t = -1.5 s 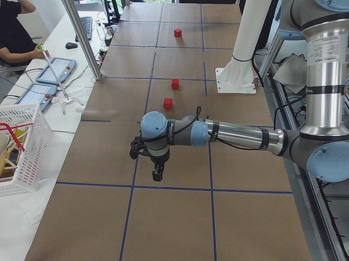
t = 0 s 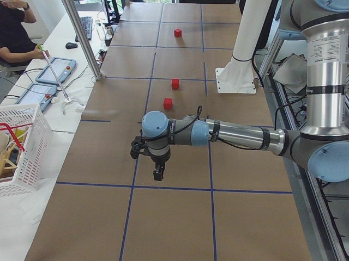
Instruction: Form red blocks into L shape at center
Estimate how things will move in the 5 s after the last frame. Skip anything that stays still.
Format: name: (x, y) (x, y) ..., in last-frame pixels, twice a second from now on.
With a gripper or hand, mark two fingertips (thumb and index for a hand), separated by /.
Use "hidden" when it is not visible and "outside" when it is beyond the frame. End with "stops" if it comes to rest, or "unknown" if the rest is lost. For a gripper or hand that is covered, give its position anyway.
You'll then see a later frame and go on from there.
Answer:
red cube: (178, 33) (178, 33) (178, 33) (178, 33) (178, 33) (178, 33) (178, 33) (178, 33) (178, 33) (178, 44) (177, 56)
hand on the left: (43, 47)/(49, 54) (43, 47)/(49, 54) (43, 46)/(49, 54) (42, 46)/(46, 53) (40, 45)/(43, 51) (37, 51)/(37, 55) (31, 66)/(29, 70) stops
hand on the right: (5, 5)/(2, 2) (23, 21)/(21, 18) (40, 36)/(41, 35) (46, 42)/(48, 40) stops
robot's right gripper: (183, 2)/outside (183, 2)/outside (182, 5)/(182, 2) (182, 17)/(178, 13) (182, 26)/(177, 21) (181, 31)/(176, 26) (182, 33)/(177, 29) (182, 36)/(176, 31) (180, 35)/(177, 33) (178, 41)/(175, 39) (177, 58)/(177, 55)

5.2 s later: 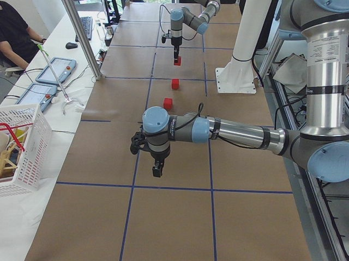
red cube: (177, 61) (181, 67) (184, 72) (186, 76) stops
robot's left gripper: (160, 174)/(165, 156) (160, 173)/(165, 155) (160, 173)/(165, 155) (160, 173)/(165, 154) (160, 173)/(165, 154) (161, 172)/(166, 153) (163, 170)/(167, 152) (163, 169)/(167, 151) (158, 152)/(163, 135) (158, 115)/(163, 100) (170, 88)/(173, 76)
robot's right gripper: (177, 63)/(177, 60) (179, 71)/(181, 67) (183, 76)/(184, 72) (185, 79)/(186, 75) (185, 80)/(185, 75) (185, 80)/(185, 75) (185, 81)/(185, 75) (183, 77)/(183, 70) (176, 55)/(178, 50) (172, 39)/(173, 35) (171, 31)/(171, 27)

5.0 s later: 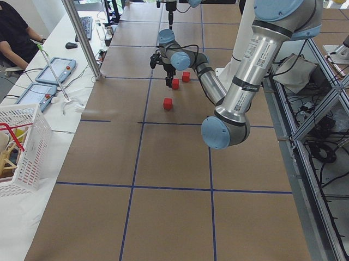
red cube: (175, 84) (175, 84) (175, 84) (175, 84) (175, 82) (174, 78) (175, 75) (176, 76) (178, 76) stops
robot's left gripper: (171, 87)/(174, 76) (178, 83)/(180, 74) (177, 85)/(177, 76) (176, 87)/(176, 79) (176, 87)/(176, 80) (174, 81)/(174, 76) (176, 79)/(176, 74) (178, 79)/(178, 75) stops

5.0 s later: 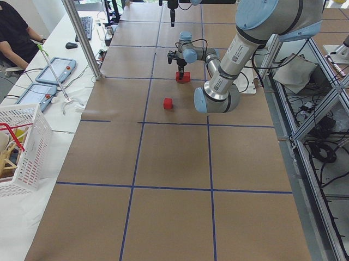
red cube: (168, 103) (168, 103) (168, 103) (168, 103) (168, 103) (168, 103) (168, 103) (168, 103) (168, 103) (169, 101) (171, 95)
robot's left gripper: (180, 80)/(180, 75) (180, 80)/(180, 75) (180, 79)/(180, 71) (176, 78)/(176, 69) (170, 88)/(172, 79) (165, 97)/(168, 88) (164, 103)/(168, 95) (165, 106)/(168, 98) (165, 107)/(168, 98) (166, 107)/(169, 99) (167, 102)/(169, 97)

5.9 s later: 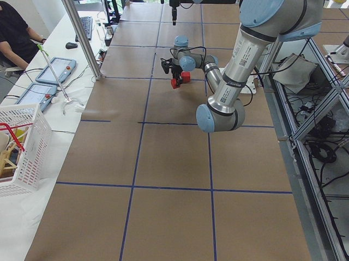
robot's left gripper: (177, 86)/(174, 81) (182, 85)/(176, 82) (184, 83)/(177, 81) stops

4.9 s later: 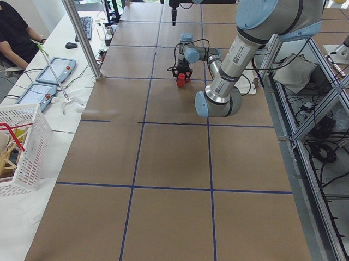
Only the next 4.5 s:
reacher tool with green handle: (58, 79) (58, 79) (58, 79) (54, 67) (48, 47) (42, 28) (41, 27) (44, 39) (50, 57) (56, 75)
hand on the left: (31, 66)/(29, 70) (31, 51)/(33, 55) (31, 37)/(37, 41) (26, 29)/(34, 34) (18, 25)/(27, 31) (11, 21)/(20, 27) (9, 21)/(18, 27) (15, 27)/(23, 34) (26, 36)/(32, 43) (37, 46)/(42, 53)
robot's left gripper: (185, 82)/(177, 82) (184, 83)/(177, 82) (183, 82)/(175, 81) (185, 81)/(173, 79) (187, 77)/(175, 74) (189, 76)/(178, 70) (184, 87)/(176, 78) (173, 101)/(170, 90) (159, 119)/(160, 106) (143, 145)/(149, 130)
robot's right gripper: (175, 27)/(174, 22) (175, 27)/(174, 22) (175, 27)/(174, 22) (175, 27)/(174, 22) (175, 27)/(174, 22) (174, 21)/(175, 17) (174, 12)/(175, 8) (177, 5)/(177, 0) outside outside

